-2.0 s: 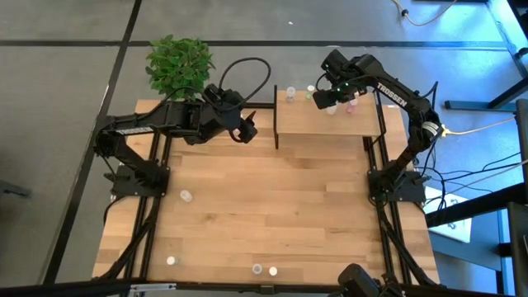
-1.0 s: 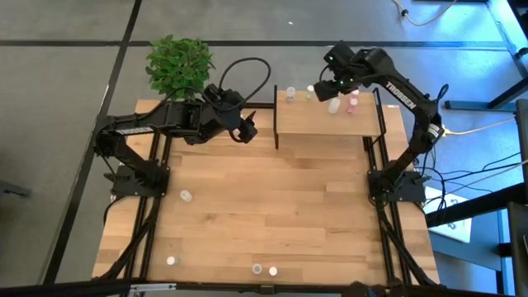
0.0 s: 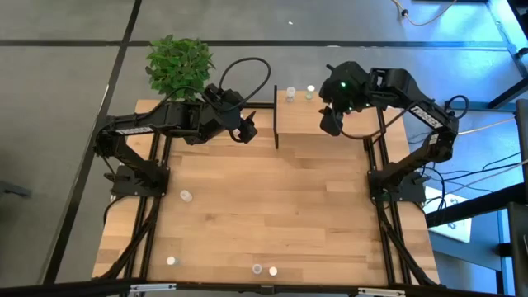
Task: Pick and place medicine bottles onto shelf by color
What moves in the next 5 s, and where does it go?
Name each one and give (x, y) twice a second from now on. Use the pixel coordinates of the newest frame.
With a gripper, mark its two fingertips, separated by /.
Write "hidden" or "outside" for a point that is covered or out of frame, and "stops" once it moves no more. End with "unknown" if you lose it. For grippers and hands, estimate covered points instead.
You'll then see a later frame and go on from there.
robot's left gripper: (239, 94)/(255, 111) (241, 93)/(256, 110) (245, 118)/(252, 137) (245, 105)/(257, 120) (240, 118)/(254, 126) (234, 114)/(249, 118) stops

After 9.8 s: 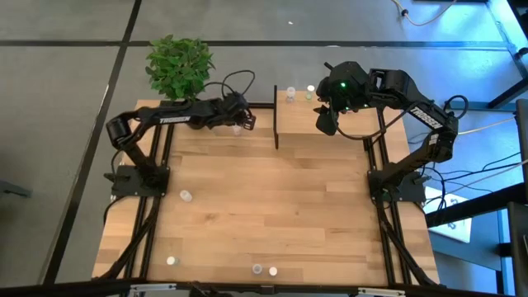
robot's right gripper: (314, 110)/(318, 101) (314, 110)/(318, 101) (314, 110)/(318, 101) (317, 98)/(323, 90) stops

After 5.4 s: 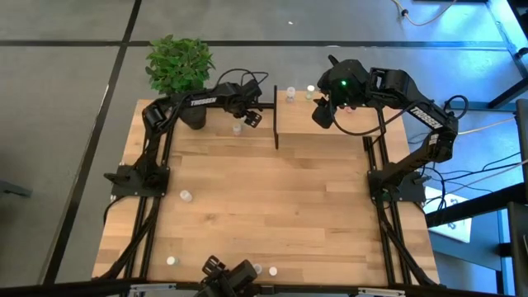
green bottle with white cap: (242, 121) (242, 121) (242, 121) (242, 121) (242, 121) hidden hidden hidden hidden (273, 134) (283, 139)
robot's left gripper: (239, 113)/(249, 120) (240, 114)/(248, 120) (240, 115)/(247, 119) (240, 115)/(245, 118) (241, 116)/(245, 119) (241, 112)/(245, 115) (245, 106)/(248, 110) (246, 127)/(249, 132) (252, 147)/(254, 153) (265, 137)/(268, 143) (286, 123)/(288, 130)
robot's right gripper: (314, 101)/(320, 92) (314, 101)/(320, 92) (314, 101)/(320, 92) (314, 101)/(320, 92) (314, 101)/(320, 92) (314, 101)/(320, 92) (314, 101)/(320, 92) (314, 101)/(320, 92) (309, 104)/(314, 95) (324, 127)/(324, 116) (330, 139)/(329, 128)

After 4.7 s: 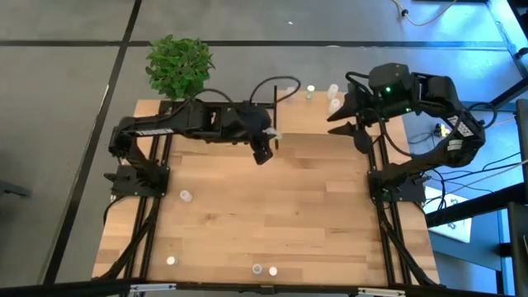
green bottle with white cap: (273, 134) (290, 142) hidden hidden hidden hidden hidden hidden hidden hidden hidden
robot's left gripper: (272, 129)/(275, 135) (292, 139)/(293, 146) (292, 165)/(293, 171) (286, 176)/(287, 182) (291, 179)/(292, 185) (290, 180)/(292, 185) (290, 180)/(292, 185) (291, 180)/(292, 186) (290, 177)/(292, 188) (290, 175)/(293, 188) (290, 173)/(294, 186)
robot's right gripper: (328, 132)/(327, 121) (334, 145)/(332, 135) (342, 163)/(338, 152) stops

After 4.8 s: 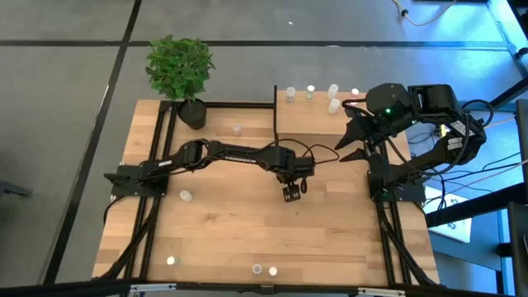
robot's left gripper: (290, 176)/(293, 189) (293, 167)/(297, 181) (274, 156)/(279, 170) (257, 146)/(266, 160) (244, 135)/(254, 151) (239, 141)/(247, 159) (238, 140)/(246, 158) (238, 141)/(246, 159) (231, 142)/(238, 161) (227, 139)/(235, 158) (227, 140)/(235, 158)
robot's right gripper: (340, 162)/(335, 150) (339, 161)/(335, 150) (338, 161)/(334, 149) (334, 158)/(329, 147) (318, 160)/(315, 149) (301, 172)/(299, 162) (299, 178)/(298, 171) (294, 182)/(292, 171) (292, 187)/(290, 176) stops

